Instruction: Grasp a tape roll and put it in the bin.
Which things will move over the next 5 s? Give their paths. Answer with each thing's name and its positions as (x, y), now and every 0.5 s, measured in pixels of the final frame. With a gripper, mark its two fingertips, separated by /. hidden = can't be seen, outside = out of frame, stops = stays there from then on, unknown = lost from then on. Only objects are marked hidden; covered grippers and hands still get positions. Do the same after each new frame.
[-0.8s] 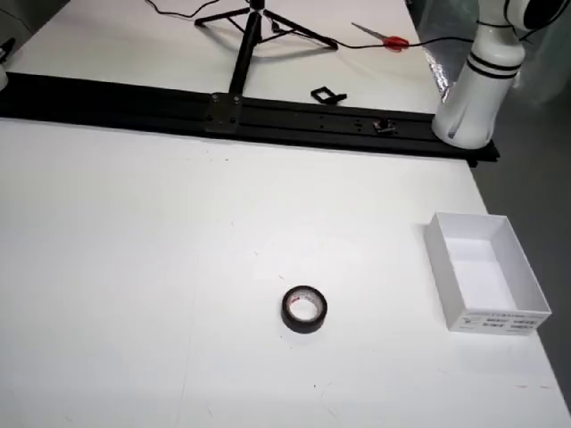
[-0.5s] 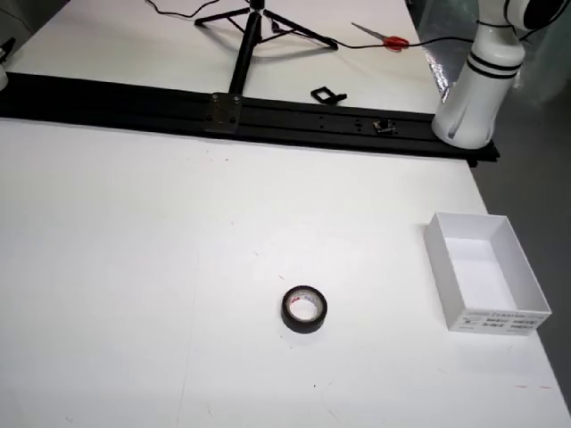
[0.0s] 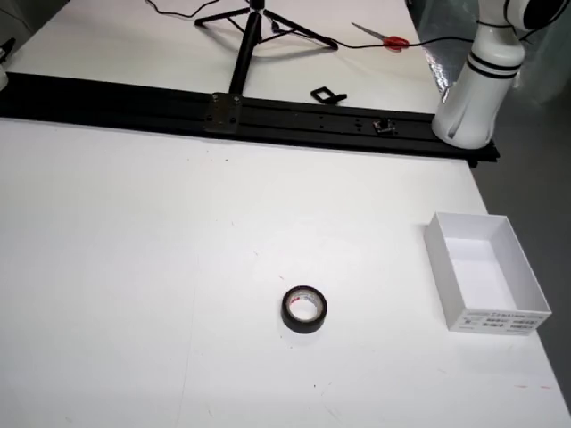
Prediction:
black tape roll: (304, 309) (304, 309) (304, 309) (304, 309) (304, 309) (304, 309) (304, 310) (306, 314) (314, 299) (393, 239) (458, 207)
gripper: outside (301, 8)/(301, 8) (275, 79)/(284, 78) (306, 189)/(300, 166) (317, 265)/(309, 234) (327, 295)/(318, 263) (317, 299)/(311, 275) (313, 288)/(312, 287) (311, 277)/(311, 276) (379, 214)/(379, 213) (482, 155)/(482, 155)

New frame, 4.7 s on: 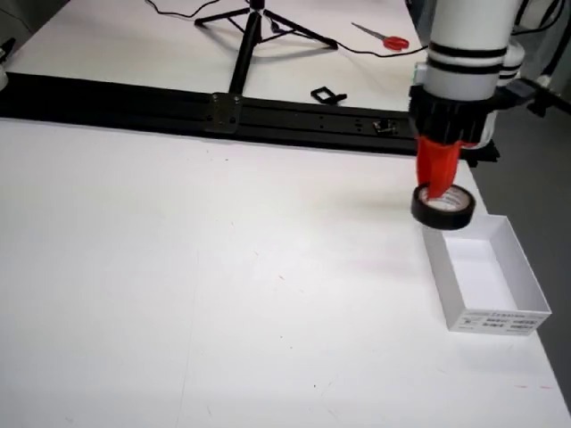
black tape roll: (443, 206) (468, 208) (493, 210) (492, 229) (476, 254) (459, 257) stops
gripper: (433, 180)/(432, 179) (489, 158)/(488, 157) (482, 186)/(481, 185) (480, 207)/(479, 206) (483, 232)/(468, 221) (479, 230)/(479, 230) (479, 165)/(479, 165) (382, 72)/(382, 72) (304, 7)/(304, 8) outside outside

